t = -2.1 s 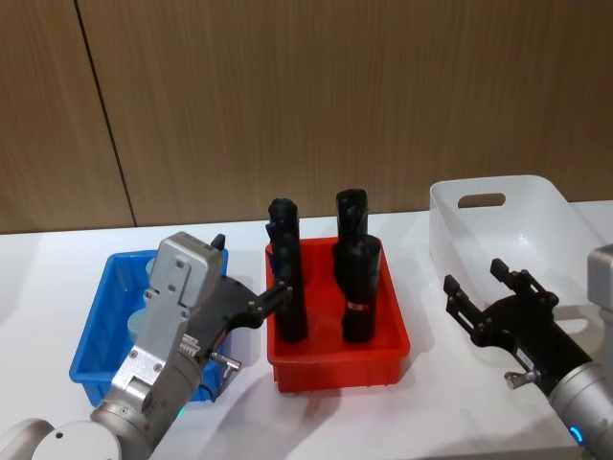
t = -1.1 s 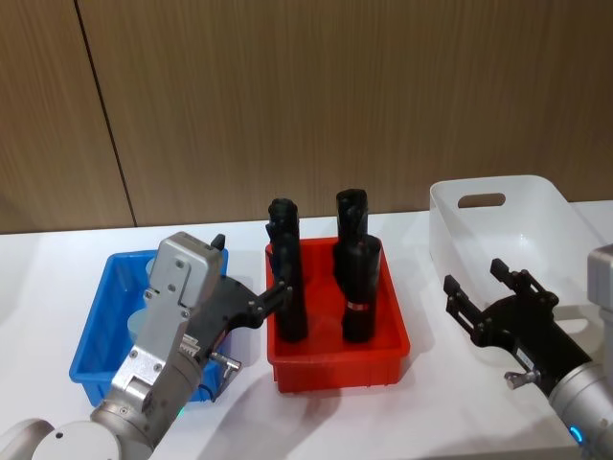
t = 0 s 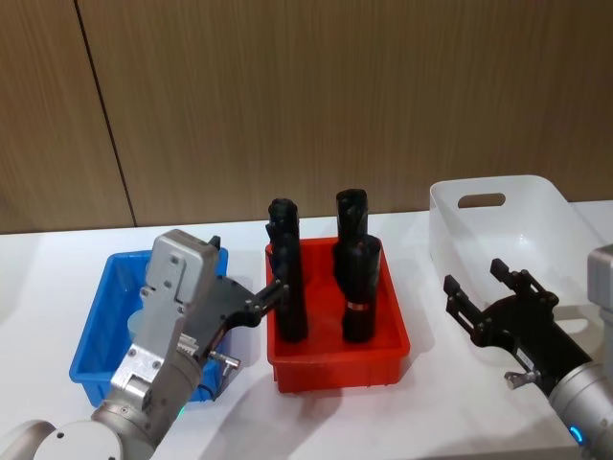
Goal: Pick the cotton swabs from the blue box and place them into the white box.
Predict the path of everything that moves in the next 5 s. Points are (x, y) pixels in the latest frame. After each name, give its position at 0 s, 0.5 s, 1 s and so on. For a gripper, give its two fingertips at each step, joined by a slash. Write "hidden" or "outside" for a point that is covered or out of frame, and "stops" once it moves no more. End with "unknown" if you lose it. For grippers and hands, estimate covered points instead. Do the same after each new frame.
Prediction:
cotton swab jar with blue lid: (151, 337) hidden hidden hidden (151, 337) (151, 337) (153, 337) (156, 337) (159, 336) (153, 320) (147, 299)
robot's left gripper: (216, 247)/(279, 272) (175, 264)/(240, 276) (133, 288)/(197, 293) (118, 309)/(180, 313) (109, 314)/(169, 318) (109, 313)/(166, 317) (112, 317)/(168, 321) (124, 320)/(177, 325) (138, 321)/(177, 325) (125, 322)/(161, 323) (120, 293)/(158, 296)

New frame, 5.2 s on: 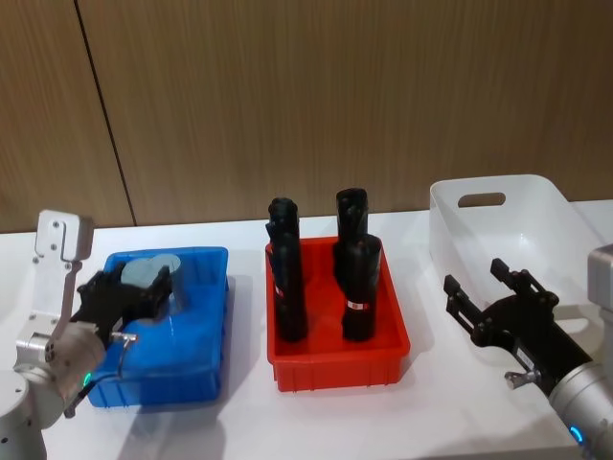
cotton swab jar with blue lid: (145, 290) (182, 247) (229, 220) (277, 219) (319, 232) (339, 241) (347, 244) (354, 247) stops
robot's left gripper: (124, 274)/(162, 279) (158, 224)/(196, 233) (204, 195)/(240, 206) (253, 189)/(284, 204) (302, 198)/(327, 218) (329, 207)/(349, 229) (337, 209)/(355, 231) stops
robot's right gripper: (449, 279)/(492, 263) (449, 279)/(492, 263) (449, 279)/(492, 263) (449, 279)/(492, 263) (449, 278)/(492, 263) (449, 279)/(492, 263) (448, 279)/(490, 262) (444, 288)/(482, 264) (423, 298)/(456, 268) (396, 288)/(426, 255) (370, 293)/(396, 256)

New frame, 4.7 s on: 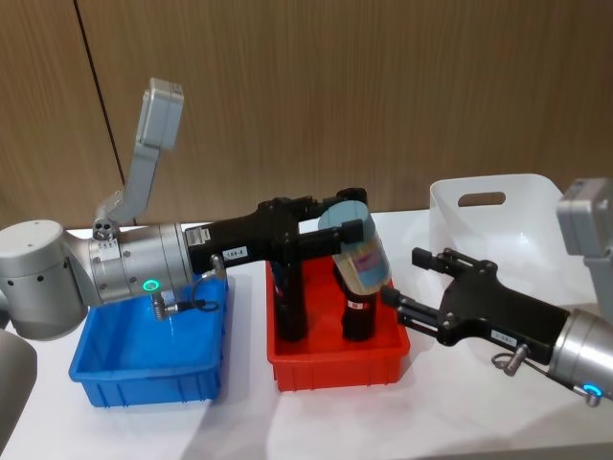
cotton swab jar with blue lid: (354, 247) (353, 248) (351, 250) (351, 250) (351, 249) (351, 249) (351, 249) (345, 252) stops
robot's right gripper: (384, 290)/(413, 255) (362, 293)/(386, 255) (356, 288)/(378, 248) (361, 283)/(383, 244) (361, 282)/(383, 244) (357, 278)/(378, 240) (351, 277)/(371, 239) (342, 278)/(361, 240) (332, 288)/(358, 233) stops

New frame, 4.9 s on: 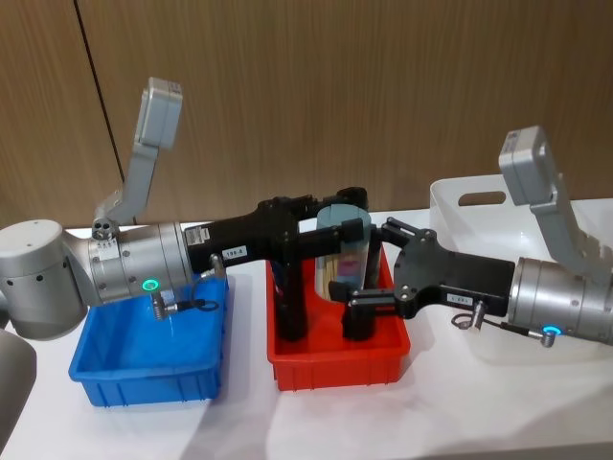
robot's right gripper: (330, 287)/(356, 230) (327, 289)/(354, 233) (342, 295)/(369, 242) (360, 298)/(387, 248) (358, 295)/(385, 246) (347, 290)/(373, 241) (343, 292)/(367, 243) (343, 299)/(365, 250) (336, 296)/(358, 249) (328, 292)/(349, 246) (326, 283)/(344, 247)

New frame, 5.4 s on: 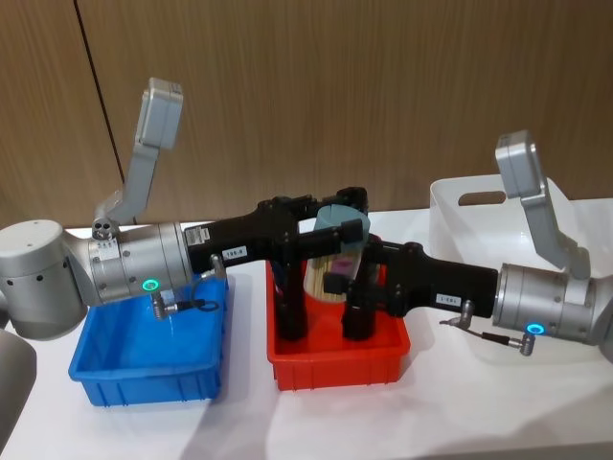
cotton swab jar with blue lid: (336, 254) (335, 253) (334, 251) (335, 253) (340, 257) (374, 260) (424, 251) (474, 225) (506, 241) (503, 288) (501, 291)
robot's right gripper: (326, 277)/(341, 249) (325, 276)/(340, 248) (324, 276)/(339, 247) (323, 278)/(338, 249) (328, 279)/(343, 250) (361, 283)/(380, 259) (411, 266)/(433, 247) (457, 237)/(484, 221) (510, 216)/(542, 204) (540, 221)/(591, 206) (552, 218)/(604, 204)

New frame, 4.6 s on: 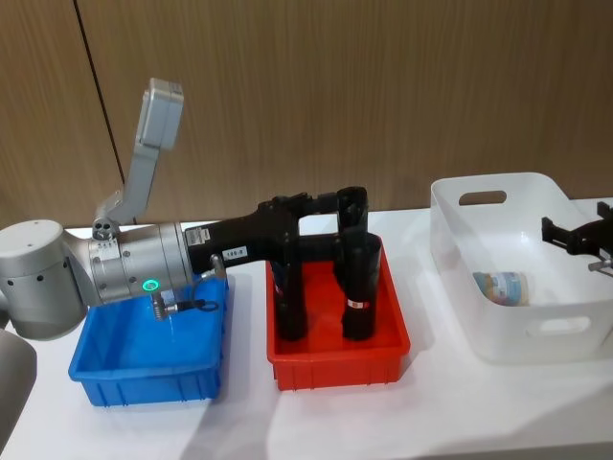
robot's left gripper: (334, 205)/(361, 238) (334, 205)/(361, 238) (334, 207)/(361, 240) (322, 220)/(357, 255) (304, 232)/(346, 267) (283, 238)/(331, 273) (262, 242)/(315, 276) (237, 244)/(296, 275) (221, 245)/(283, 273) stops
robot's right gripper: (544, 220)/(595, 205) (553, 218)/(605, 203) (554, 218)/(606, 204) (526, 232)/(578, 216) (497, 247)/(550, 229) (472, 262)/(526, 243) (452, 274)/(510, 253) (442, 282)/(503, 260) (441, 283)/(502, 261) (441, 283)/(502, 261) (440, 293)/(497, 269)

